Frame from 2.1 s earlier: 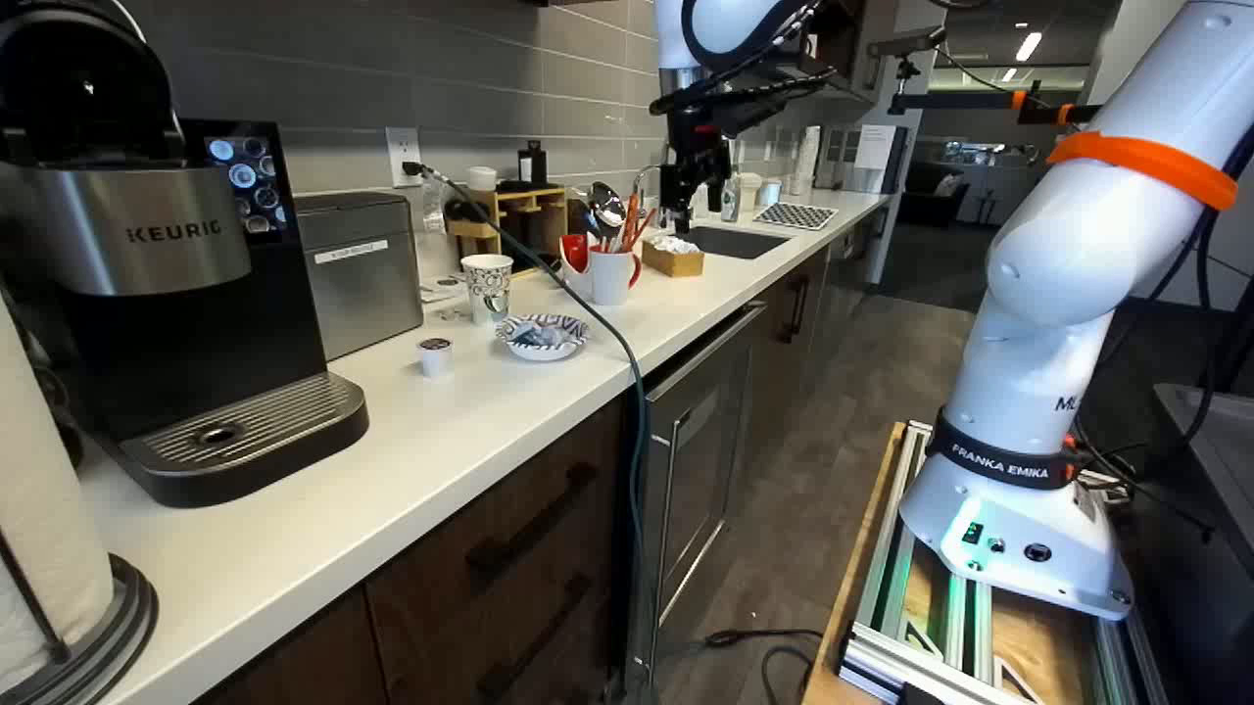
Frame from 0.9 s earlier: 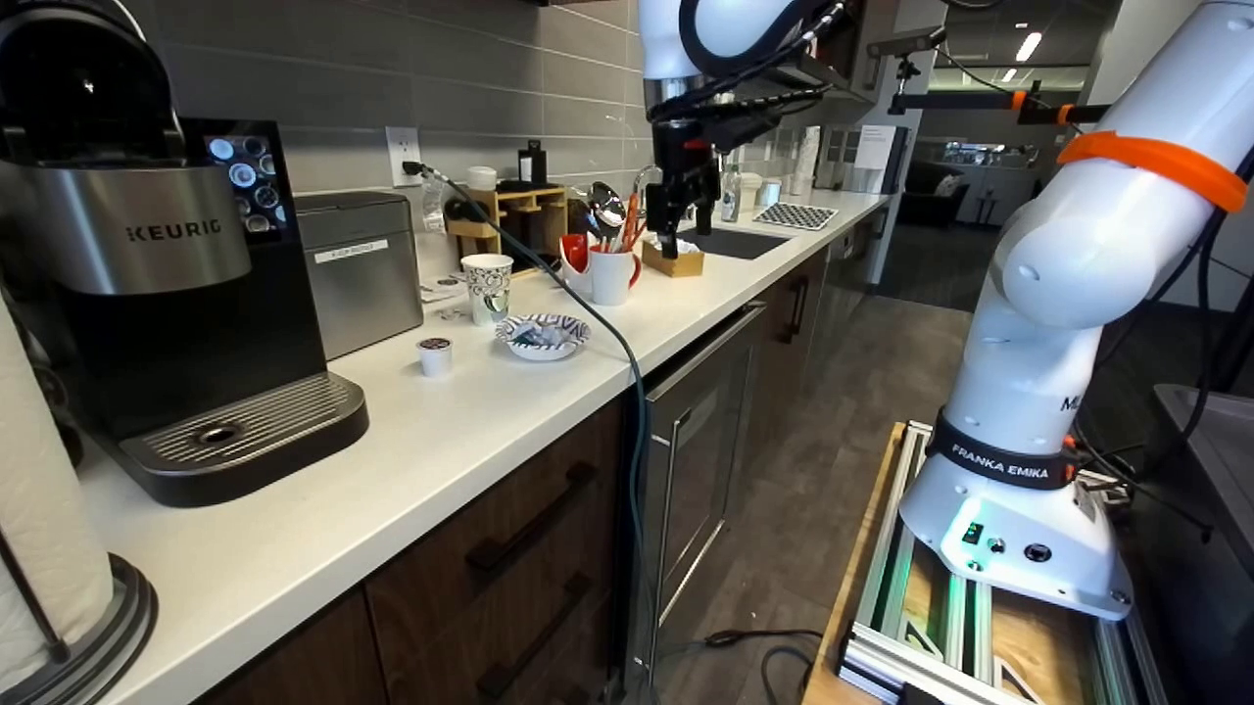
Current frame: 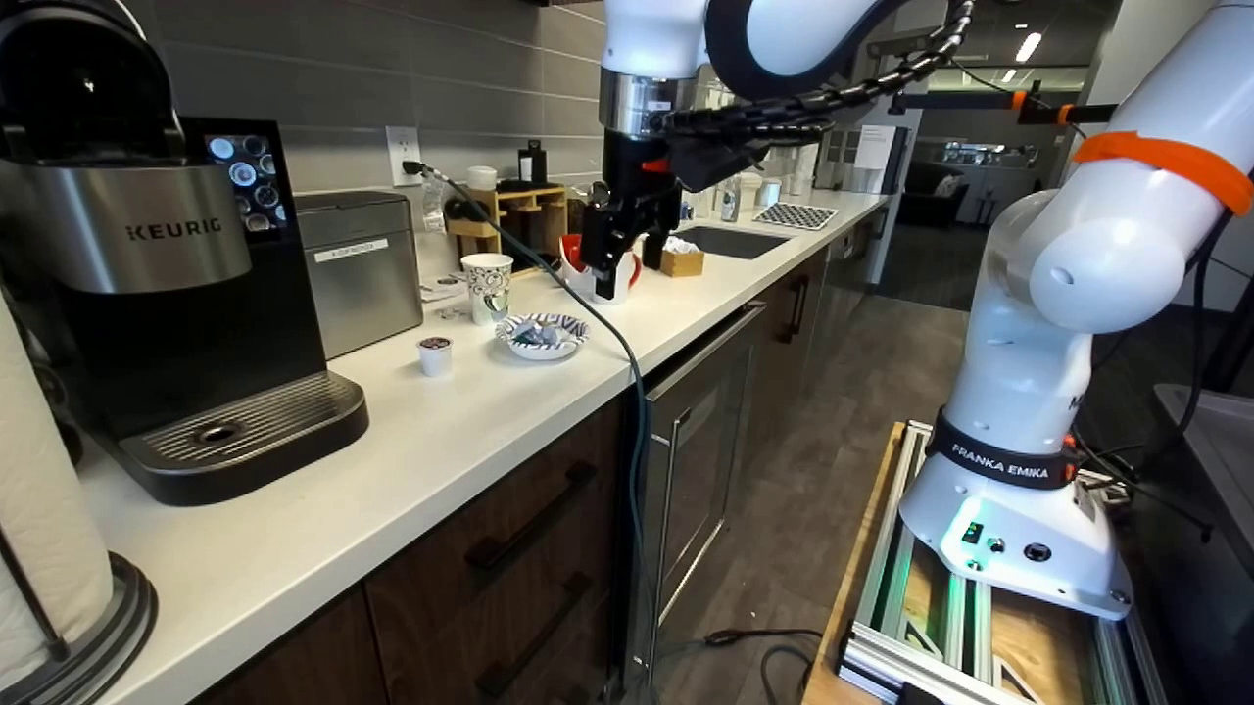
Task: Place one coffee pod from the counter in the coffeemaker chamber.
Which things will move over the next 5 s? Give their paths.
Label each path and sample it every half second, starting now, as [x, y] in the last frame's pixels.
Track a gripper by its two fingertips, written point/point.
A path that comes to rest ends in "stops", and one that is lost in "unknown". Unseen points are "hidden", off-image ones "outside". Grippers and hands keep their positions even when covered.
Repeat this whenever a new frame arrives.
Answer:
gripper: [649, 268]/[607, 296] [643, 267]/[600, 294] [537, 283]/[486, 296] [465, 298]/[422, 322] [457, 313]/[421, 348] [464, 328]/[426, 360] [459, 334]/[416, 359] [465, 314]/[423, 340] [473, 327]/[434, 354] [465, 338]/[422, 362] [450, 339]/[406, 361]

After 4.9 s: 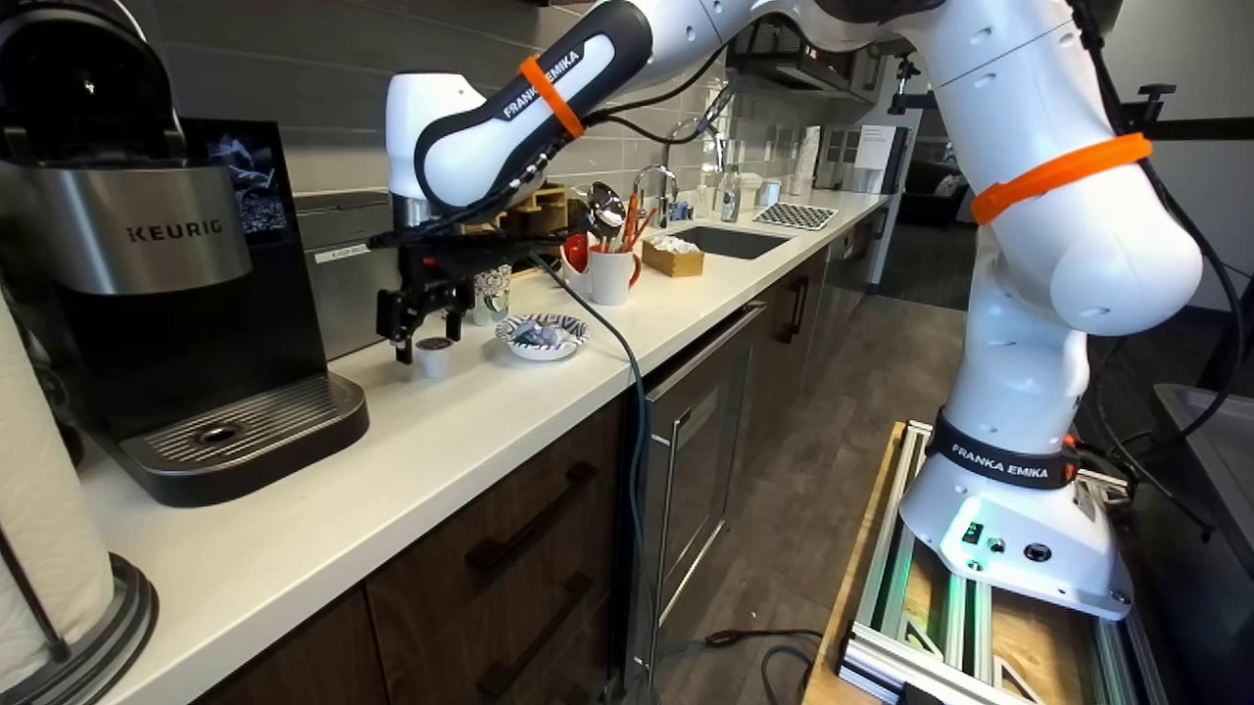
white coffee pod: [435, 356] [435, 356] [435, 356] [430, 336] [410, 259] [399, 176] [383, 136] [321, 57] [290, 28] [247, 12] [149, 52]
gripper: [452, 339]/[408, 361] [452, 335]/[410, 356] [451, 340]/[420, 356] [439, 323]/[415, 335] [418, 245]/[397, 251] [403, 165]/[390, 157] [405, 141]/[396, 129] [322, 17]/outside [304, 14]/[284, 10] outside outside/[155, 5]

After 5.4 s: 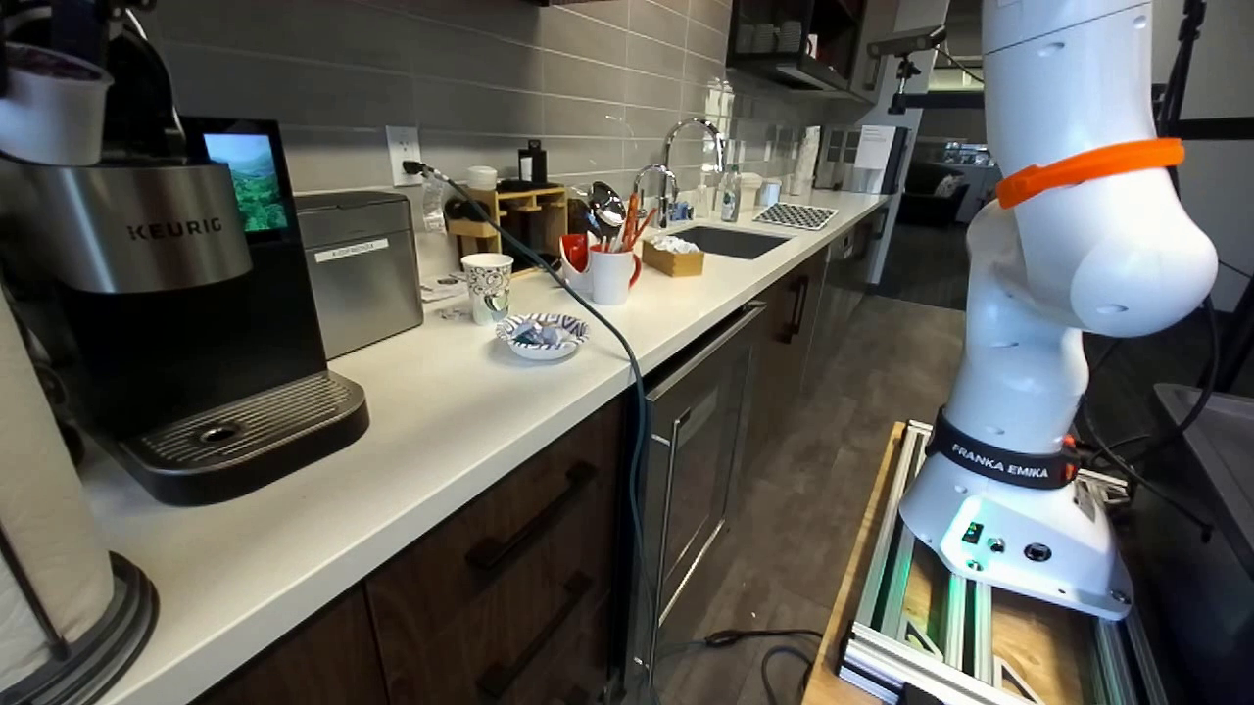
white coffee pod: [47, 108] [65, 114] [82, 114] [92, 99] [94, 105] [126, 110] [143, 121] [140, 139] [136, 157] [133, 174] [133, 174]
gripper: [75, 73]/outside [72, 70]/outside [107, 94]/[30, 107] [122, 68]/[44, 73] [121, 79]/[46, 89] [151, 84]/[84, 98] [166, 95]/[102, 111] [154, 95]/[87, 111] [161, 100]/[69, 122] [232, 65]/[127, 94] [255, 64]/[159, 76]

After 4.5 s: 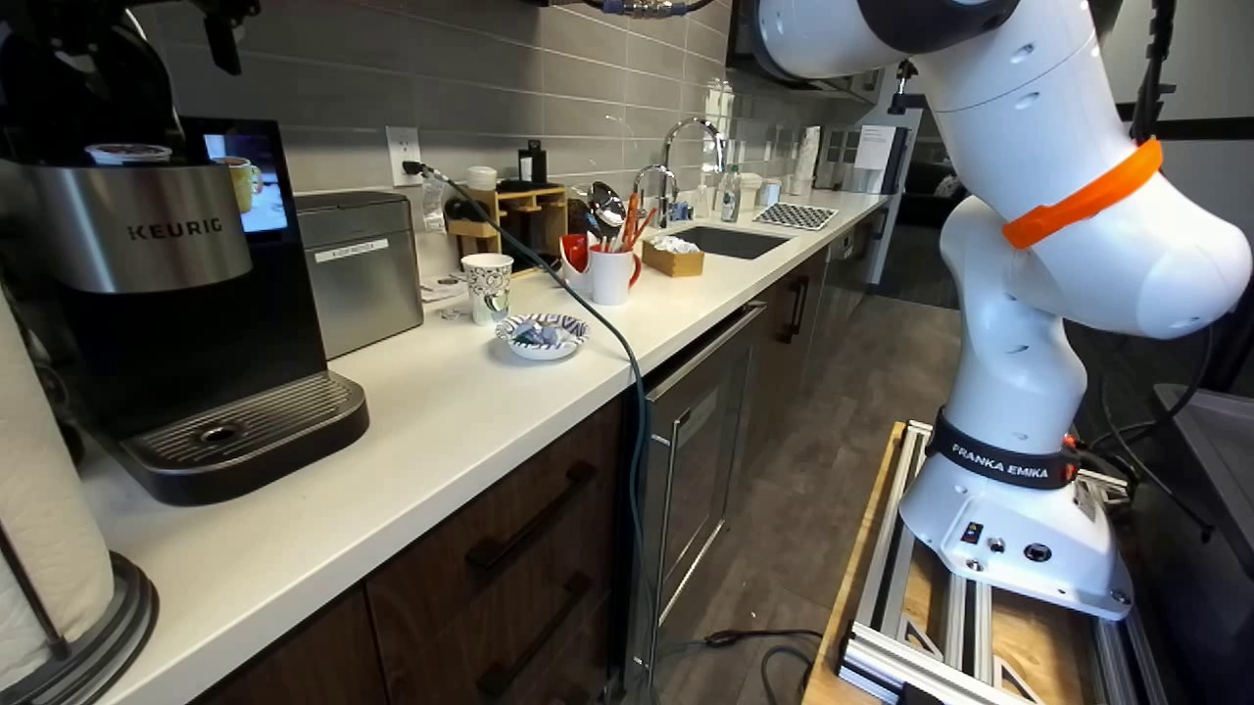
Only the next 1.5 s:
gripper: [224, 66]/[116, 94] [257, 67]/[162, 82] [253, 61]/[158, 71] [369, 57]/[302, 63]

